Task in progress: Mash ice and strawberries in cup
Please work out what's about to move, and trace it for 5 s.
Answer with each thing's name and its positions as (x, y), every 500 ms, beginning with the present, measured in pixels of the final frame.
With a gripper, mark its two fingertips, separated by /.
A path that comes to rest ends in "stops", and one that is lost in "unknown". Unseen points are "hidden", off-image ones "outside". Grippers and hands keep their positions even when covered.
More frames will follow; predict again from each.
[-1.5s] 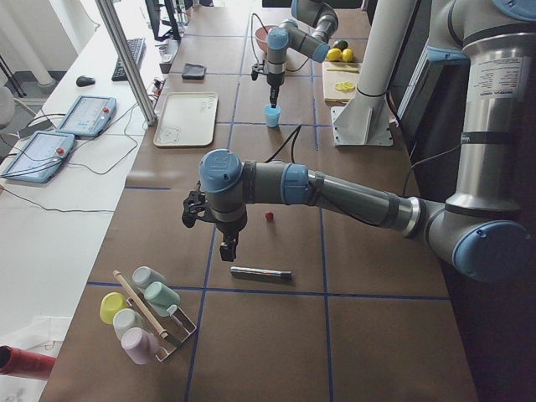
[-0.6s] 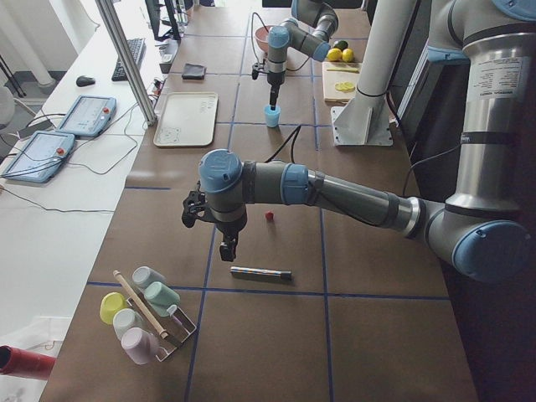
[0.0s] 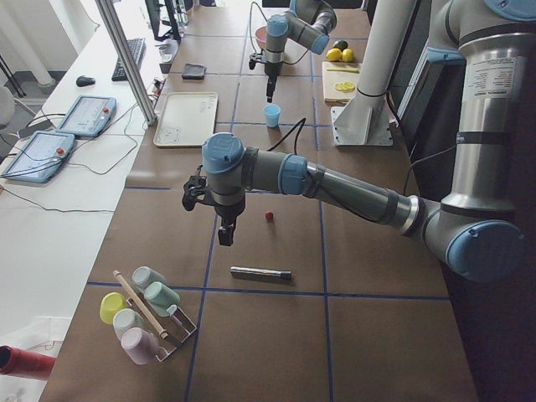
red strawberry: (269, 216) (269, 216) (269, 216) (269, 216) (269, 216) (269, 216) hidden hidden hidden (270, 193) (270, 159)
robot's left gripper: (230, 242)/(237, 214) (250, 216)/(254, 192) (262, 214)/(264, 193) (264, 219)/(265, 199) (266, 220)/(266, 202) (268, 224)/(268, 206) (269, 225)/(269, 207) (269, 223)/(269, 207) (268, 220)/(268, 210) (271, 203)/(271, 196) (268, 148)/(267, 142)
robot's right gripper: (269, 102)/(272, 91) (255, 77)/(258, 67) (243, 46)/(244, 36) (243, 27)/(242, 18) (245, 22)/(244, 13) stops

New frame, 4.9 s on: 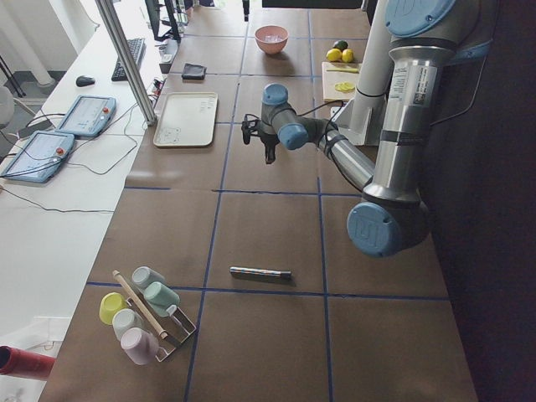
robot's left gripper: (269, 164)/(268, 157) (269, 112)/(268, 107) (270, 105)/(268, 99) (269, 108)/(267, 103) (270, 109)/(269, 103) (273, 109)/(271, 104) (274, 112)/(270, 98) (268, 112)/(264, 97) (255, 128)/(253, 112) (245, 153)/(246, 136) (237, 199)/(243, 181)
robot's right gripper: (246, 20)/(245, 12) (250, 13)/(248, 5) (257, 5)/outside (260, 1)/outside (260, 1)/outside (260, 1)/outside (260, 1)/outside (261, 1)/outside outside outside (264, 1)/outside

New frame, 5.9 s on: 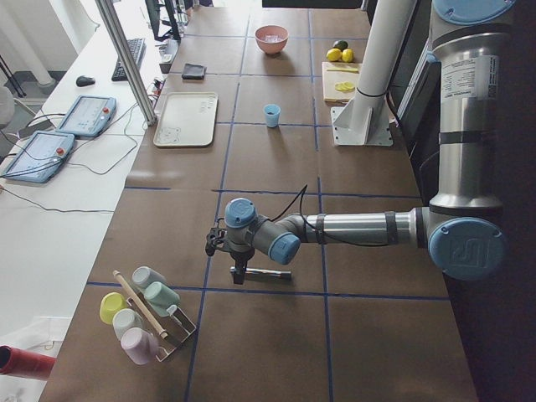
steel muddler with black tip: (260, 273) (260, 273) (260, 273) (260, 273) (260, 274) (260, 274) (254, 242) (248, 210) (245, 173) (245, 130) (245, 88)
robot's left gripper: (242, 280)/(247, 256) (244, 283)/(247, 259) (249, 283)/(252, 260) (250, 285)/(253, 262) (249, 286)/(252, 263) (250, 282)/(251, 268) (247, 262)/(248, 255) (238, 217)/(240, 210) (225, 167)/(229, 162) (224, 118)/(228, 114) (235, 84)/(239, 79)

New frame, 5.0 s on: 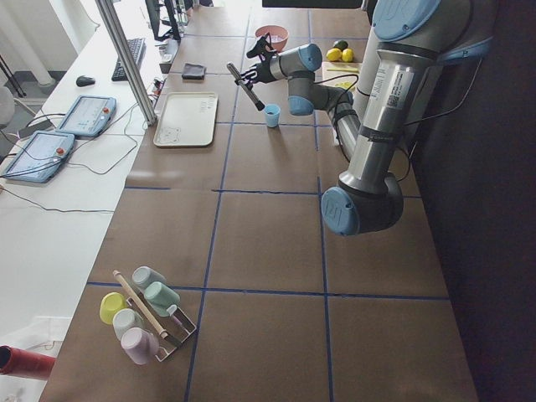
steel muddler with black tip: (245, 86) (256, 91) (265, 91) (269, 87) (269, 83) (268, 85) (266, 88) (265, 92) (265, 96) (266, 95) (266, 89)
robot's left gripper: (236, 83)/(239, 78) (251, 85)/(254, 80) (259, 88)/(263, 83) (263, 80)/(267, 77) (263, 77)/(266, 73) (261, 78)/(265, 74) (260, 83)/(263, 80) (259, 86)/(262, 83) (259, 91)/(262, 87) stops

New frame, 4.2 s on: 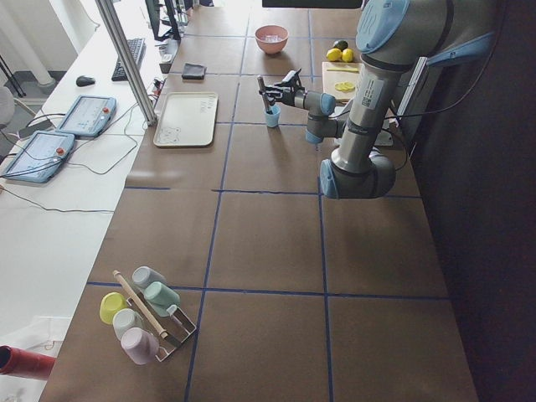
steel muddler with black tip: (265, 98) (266, 93) (266, 87) (262, 80) (254, 70) (248, 97) (242, 133) (237, 168) (247, 207) (257, 245) (261, 265)
robot's left gripper: (259, 92)/(263, 88) (259, 94)/(263, 90) (259, 87)/(263, 83) (260, 67)/(264, 63) (247, 61)/(251, 56) (225, 88)/(228, 82) (223, 130)/(223, 123) (230, 178)/(230, 171) (244, 228)/(245, 221) (251, 261)/(252, 254) (251, 271)/(252, 264)

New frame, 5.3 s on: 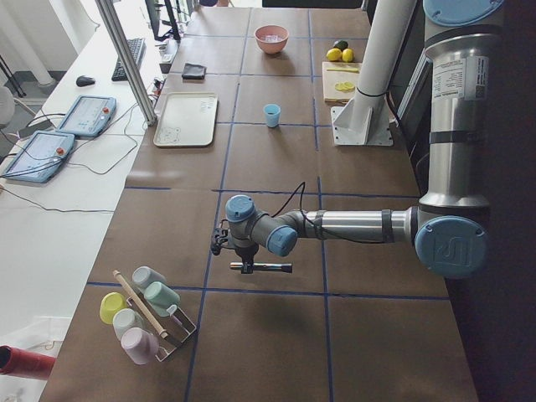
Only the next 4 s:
robot's left gripper: (251, 272)/(252, 265) (248, 278)/(250, 263) (245, 279)/(249, 257) (240, 283)/(247, 258) (241, 297)/(248, 268) (242, 302)/(247, 271) stops

